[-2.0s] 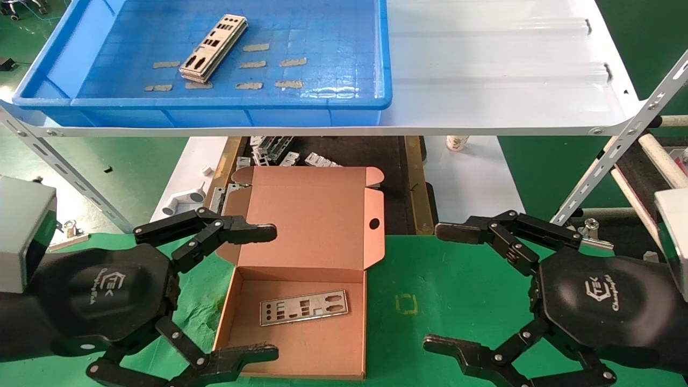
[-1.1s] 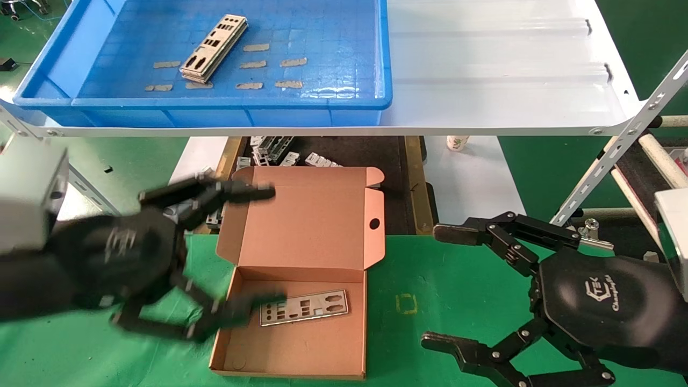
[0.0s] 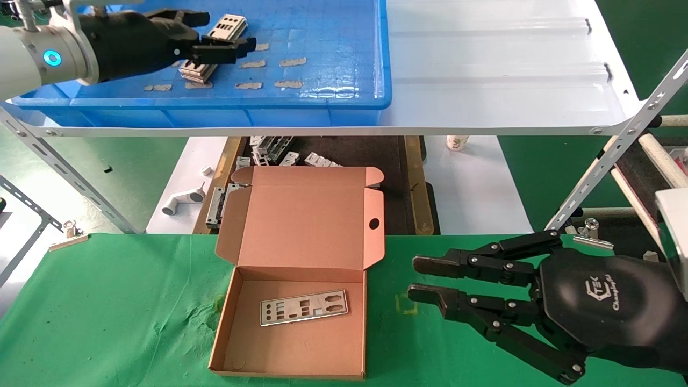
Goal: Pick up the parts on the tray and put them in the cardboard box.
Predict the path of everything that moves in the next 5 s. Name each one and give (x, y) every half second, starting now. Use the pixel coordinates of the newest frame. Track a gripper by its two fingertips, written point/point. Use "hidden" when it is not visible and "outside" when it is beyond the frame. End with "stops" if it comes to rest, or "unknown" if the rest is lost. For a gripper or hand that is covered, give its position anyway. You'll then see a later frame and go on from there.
metal I/O shield plate: (214, 44) (214, 44) (214, 44) (214, 44) (214, 44) (212, 42) (208, 16) (248, 56) (276, 193) (282, 302) (291, 307)
left gripper: (208, 18)/(254, 44) (192, 25)/(240, 42) (185, 29)/(234, 41) (186, 29)/(233, 40) (194, 31)/(231, 39) (200, 31)/(227, 38) (205, 8)/(227, 12) (250, 42)/(263, 67) (283, 174)/(285, 213) (294, 286)/(293, 320) (304, 293)/(305, 322)

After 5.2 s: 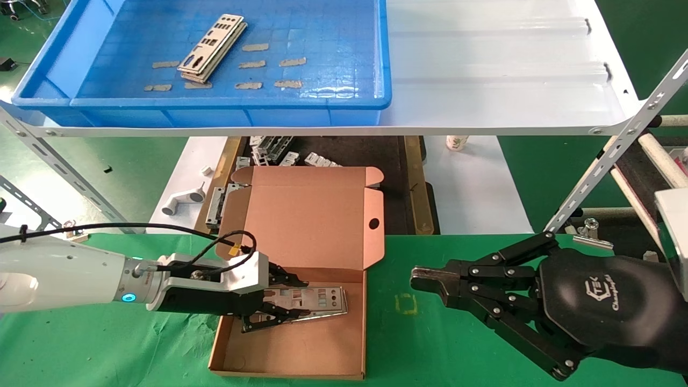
left gripper: (307, 284)/(310, 313) (310, 276)/(312, 317) (303, 254)/(308, 310) (301, 233)/(312, 296) (294, 218)/(309, 289) (284, 223)/(293, 319) (276, 232)/(278, 352) (274, 235)/(275, 359) (275, 233)/(276, 353) stops
right gripper: (413, 274)/(412, 282) (413, 274)/(412, 282) (413, 273)/(412, 283) (415, 260)/(409, 297) (426, 242)/(415, 323) (432, 235)/(420, 336) (436, 231)/(425, 343) stops

